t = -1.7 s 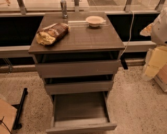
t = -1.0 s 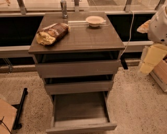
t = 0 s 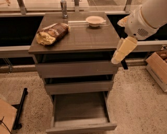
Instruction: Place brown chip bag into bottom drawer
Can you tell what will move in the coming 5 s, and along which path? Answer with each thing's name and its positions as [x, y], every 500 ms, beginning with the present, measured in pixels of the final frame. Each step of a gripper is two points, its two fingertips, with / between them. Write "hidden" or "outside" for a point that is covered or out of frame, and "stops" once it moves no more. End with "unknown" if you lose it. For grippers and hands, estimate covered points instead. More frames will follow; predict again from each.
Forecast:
brown chip bag: [53, 34] [53, 34] [53, 34] [53, 34] [53, 34] [53, 34] [52, 34] [51, 33] [49, 32] [47, 31] [46, 31]
robot gripper: [114, 62]/[118, 23] [97, 58]/[105, 24] [82, 54]/[92, 24] [72, 51]/[84, 24] [72, 52]/[85, 27] [61, 52]/[76, 31] [53, 47]/[68, 29] [47, 44]/[60, 27] [41, 43]/[54, 27] [35, 43]/[48, 27] [34, 41]/[45, 28]

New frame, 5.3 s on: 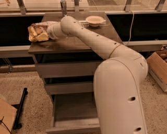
robot gripper: [36, 40]/[44, 28] [39, 37]/[44, 31] [42, 35]/[43, 32] [42, 35]/[43, 33] [42, 35]/[43, 33] [42, 35]/[43, 33] [42, 36]/[44, 31] [39, 38]/[46, 28] [37, 38]/[47, 25] [36, 38]/[47, 24] [37, 40]/[47, 26]

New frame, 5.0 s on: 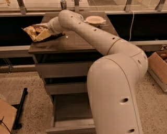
brown chip bag: [43, 32] [43, 31] [45, 30] [44, 30] [45, 31] [46, 34] [46, 39] [56, 43] [65, 48] [65, 52] [67, 71]
robot gripper: [37, 40]/[47, 26] [38, 37]/[46, 26] [41, 32]/[44, 27] [42, 31]/[44, 28] [45, 30]/[46, 28] [48, 32]/[49, 30] [50, 39]/[51, 36] [62, 44]/[63, 41] [73, 48]/[74, 46] [72, 53]/[73, 51] [73, 70]/[73, 67]

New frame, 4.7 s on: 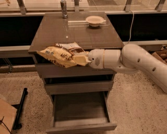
brown chip bag: [65, 55] [68, 79] [71, 88] [75, 89] [77, 92] [77, 95] [77, 97] [77, 101] [79, 107] [82, 111] [84, 115]
robot gripper: [72, 58]/[73, 55] [73, 76]/[73, 73] [75, 83]/[76, 81] [78, 86]/[79, 84] [80, 89]/[80, 87] [79, 92]/[80, 90] [78, 95]/[79, 92] [78, 98]/[79, 96] [80, 104]/[81, 102] [82, 109]/[83, 107] [84, 114]/[85, 112]

